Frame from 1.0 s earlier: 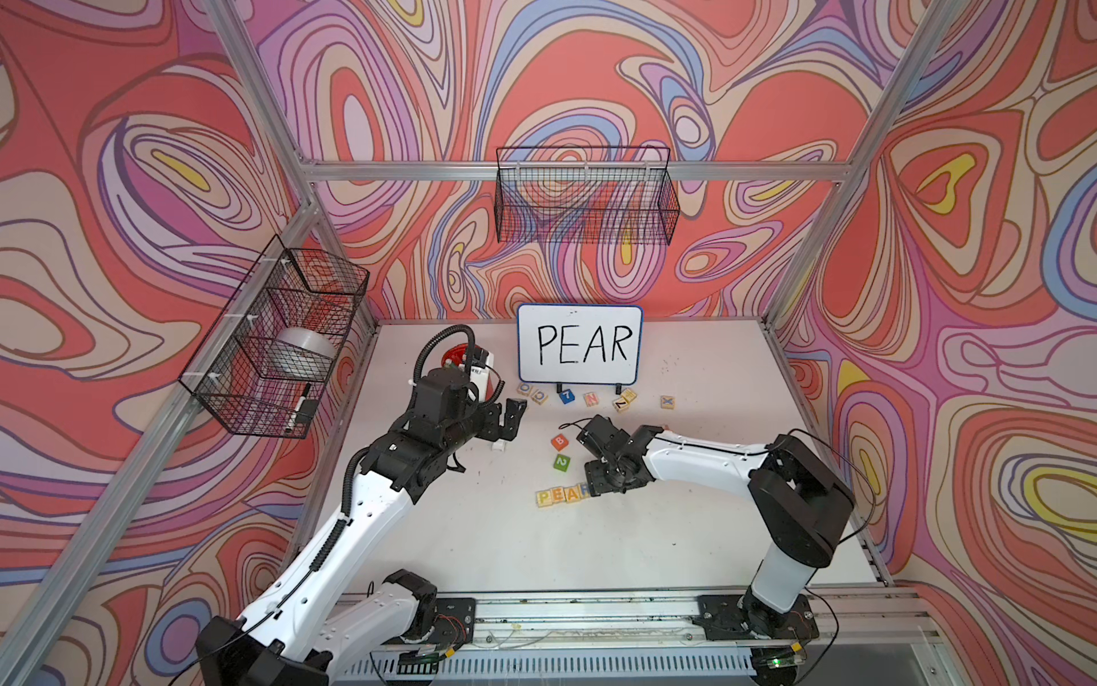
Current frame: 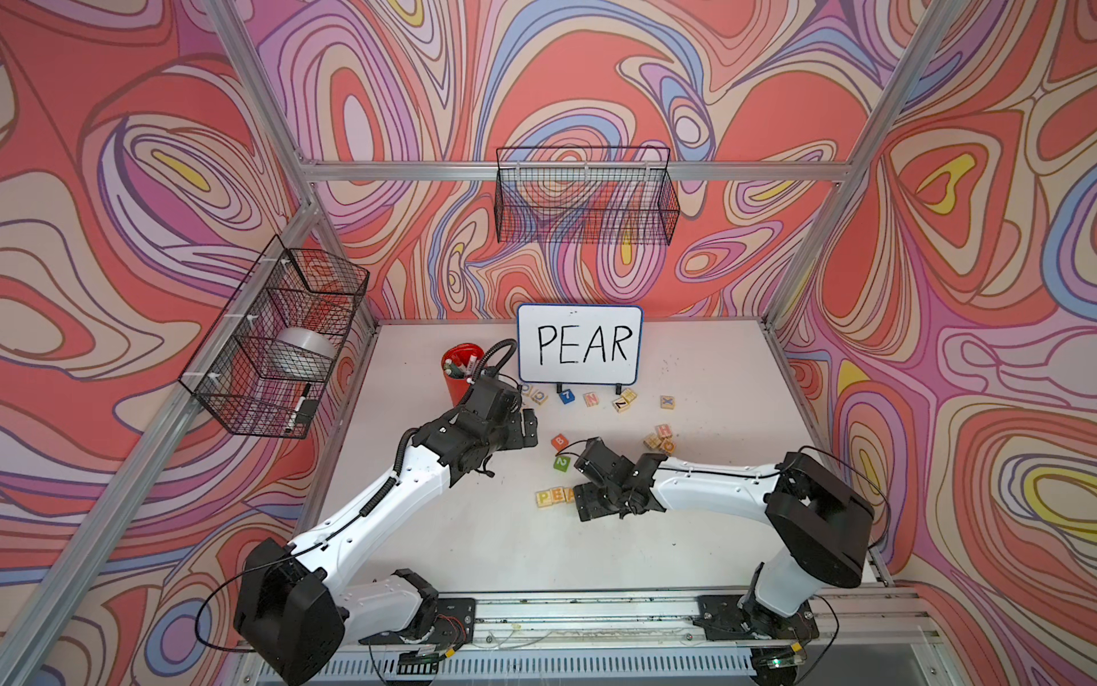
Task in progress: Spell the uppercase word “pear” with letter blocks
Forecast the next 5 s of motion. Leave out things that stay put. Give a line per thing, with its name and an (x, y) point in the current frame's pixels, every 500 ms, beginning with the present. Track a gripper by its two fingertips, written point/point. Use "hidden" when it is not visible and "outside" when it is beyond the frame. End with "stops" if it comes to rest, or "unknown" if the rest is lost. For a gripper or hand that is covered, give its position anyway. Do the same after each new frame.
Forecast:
robot's right gripper: (578, 506)/(611, 497) (574, 500)/(607, 492) (582, 502)/(615, 492) (598, 485)/(633, 479) (595, 487)/(629, 481) (591, 476)/(625, 469) (570, 471)/(603, 464) (570, 475)/(602, 466) (570, 477)/(601, 467) (574, 470)/(607, 462) (602, 479)/(637, 473)

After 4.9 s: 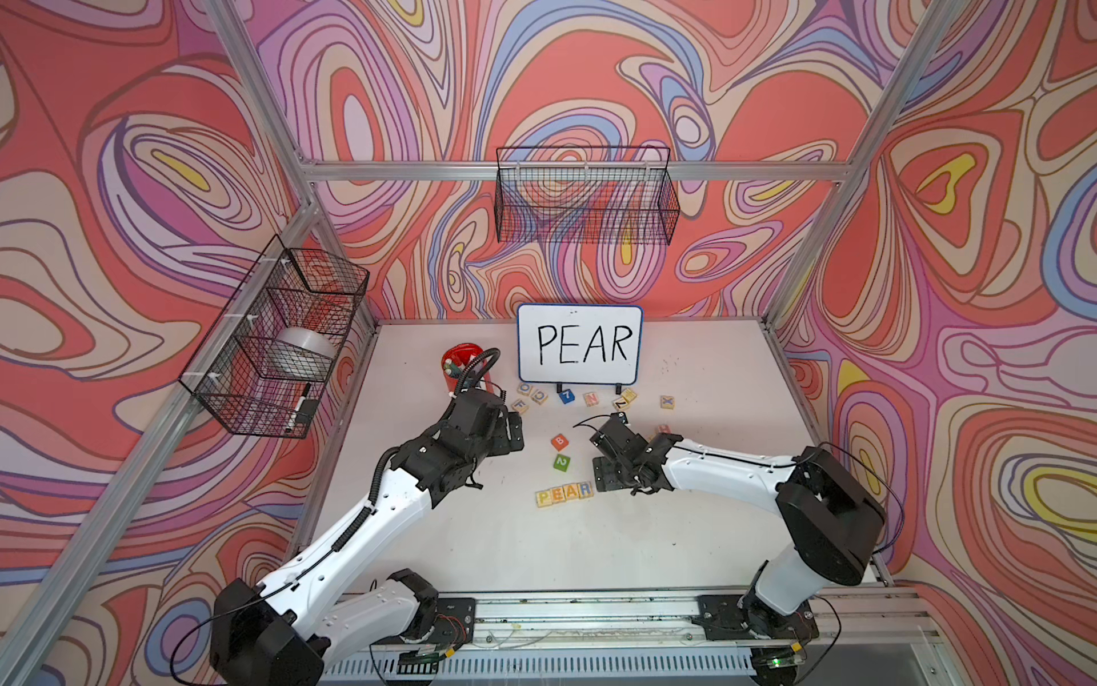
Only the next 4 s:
robot's left gripper: (470, 427)/(517, 422) (470, 427)/(517, 422) (470, 427)/(517, 422) (469, 420)/(516, 417) (398, 421)/(444, 407) (395, 434)/(437, 422) (411, 419)/(453, 414) stops
robot's right gripper: (600, 474)/(635, 469) (597, 485)/(631, 478) (590, 488)/(624, 481) (602, 460)/(641, 457) (676, 398)/(718, 409) (720, 397)/(760, 412) (706, 400)/(747, 408) (702, 395)/(742, 402) (702, 394)/(742, 401)

